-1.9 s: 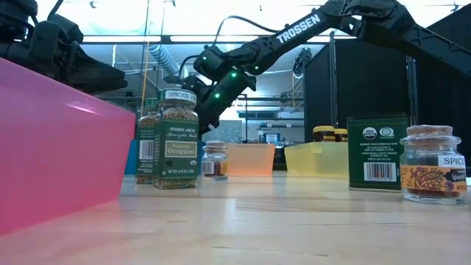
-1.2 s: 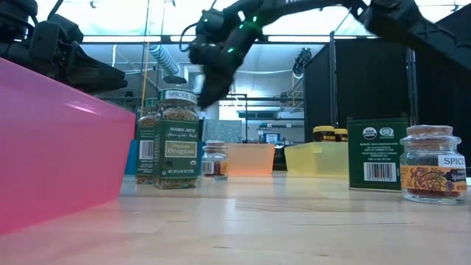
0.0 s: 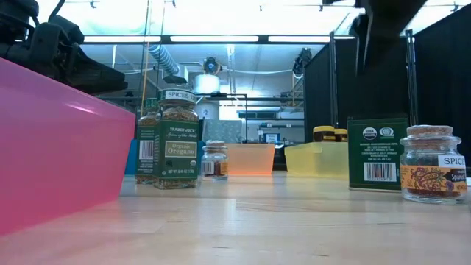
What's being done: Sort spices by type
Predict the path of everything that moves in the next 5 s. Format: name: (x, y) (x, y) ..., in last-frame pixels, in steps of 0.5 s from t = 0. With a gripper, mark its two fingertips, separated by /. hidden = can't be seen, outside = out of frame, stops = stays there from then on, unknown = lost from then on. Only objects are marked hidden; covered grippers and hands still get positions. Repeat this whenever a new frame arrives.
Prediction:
green rectangular spice tin: (379, 153) (379, 153) (379, 153) (382, 153) (383, 153) (380, 153) (357, 139) (307, 103) (257, 68) (224, 46) (218, 45)
robot's right gripper: (359, 73)/(353, 81) (349, 90)/(344, 101) (342, 90)/(340, 100) (360, 129)/(356, 134) (365, 142)/(362, 144) (363, 142)/(360, 143) (345, 135)/(343, 137) (289, 84)/(289, 88) (241, 54)/(242, 58) (218, 30)/(221, 34) (218, 32)/(221, 35)

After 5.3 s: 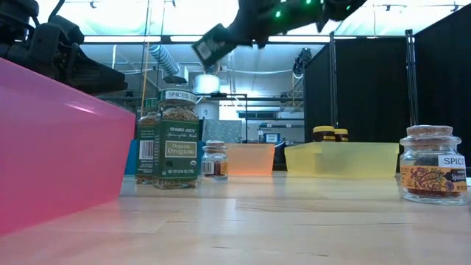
green rectangular spice tin: (214, 45) (200, 74) (192, 97) (190, 111) (189, 125) (188, 132) (187, 129) (183, 120) (182, 121) (182, 128) (182, 129)
robot's right gripper: (213, 40)/(216, 43) (205, 78)/(209, 81) (182, 86)/(185, 90) (179, 92)/(183, 96) (180, 111)/(184, 113) (182, 115)/(186, 117) (184, 110)/(188, 112) (178, 95)/(182, 98) (180, 96)/(184, 98) (174, 114)/(178, 116) (177, 117)/(181, 119)

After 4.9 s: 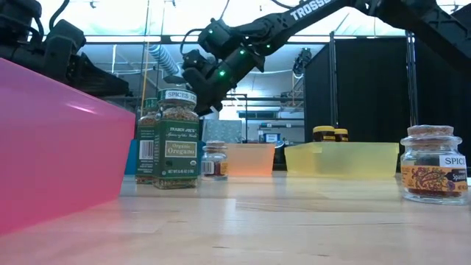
green rectangular spice tin: (182, 128) (183, 132) (184, 134) (184, 134) (184, 136) (183, 143) (183, 144) (183, 144) hidden hidden hidden
robot's right gripper: (175, 115)/(179, 117) (178, 119)/(182, 120) (180, 121)/(184, 122) (181, 121)/(185, 123) (182, 122)/(185, 123) (174, 142)/(179, 142) (180, 139)/(185, 139) (175, 135)/(181, 137) (176, 98)/(180, 102) (210, 44)/(206, 62) (188, 65)/(177, 74)

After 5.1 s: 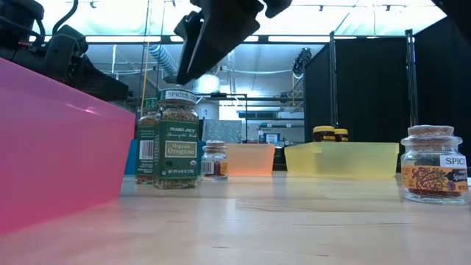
oregano jar with white-labeled lid: (177, 139) (177, 139) (177, 139) (179, 139) (183, 140) (183, 140) (181, 130) (165, 88) (131, 21) hidden hidden
robot's right gripper: (188, 72)/(178, 80) (177, 74)/(168, 81) (167, 82)/(160, 88) (166, 89)/(161, 95) (171, 95)/(166, 101) (171, 95)/(167, 101) (169, 87)/(167, 92) (163, 48)/(160, 58) outside outside outside

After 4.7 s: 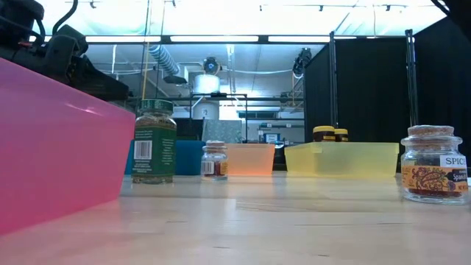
oregano jar with white-labeled lid: hidden (29, 26) (46, 61) (65, 87) (79, 95) hidden hidden hidden hidden hidden hidden
robot's left gripper: (127, 95)/(127, 89) (127, 95)/(127, 90) (127, 97)/(127, 92) (127, 97)/(128, 92) (127, 97)/(128, 92) (127, 97)/(128, 92) (127, 97)/(127, 93) (126, 98)/(128, 94) (126, 102)/(128, 98) (126, 105)/(128, 99) (129, 96)/(131, 88)
robot's right gripper: outside outside outside/(55, 14) outside/(64, 23) outside/(67, 26) outside/(66, 27) outside/(27, 26) outside outside outside outside

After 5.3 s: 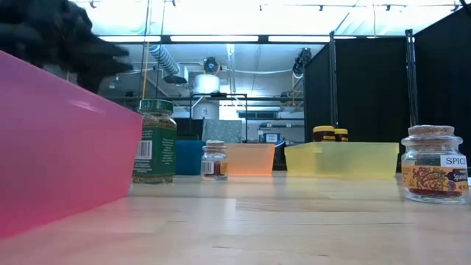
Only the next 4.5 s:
robot's left gripper: (133, 65)/(128, 52) (133, 19)/outside (160, 19)/(143, 2) (149, 51)/(143, 29) (42, 72)/(37, 44) outside outside outside outside outside

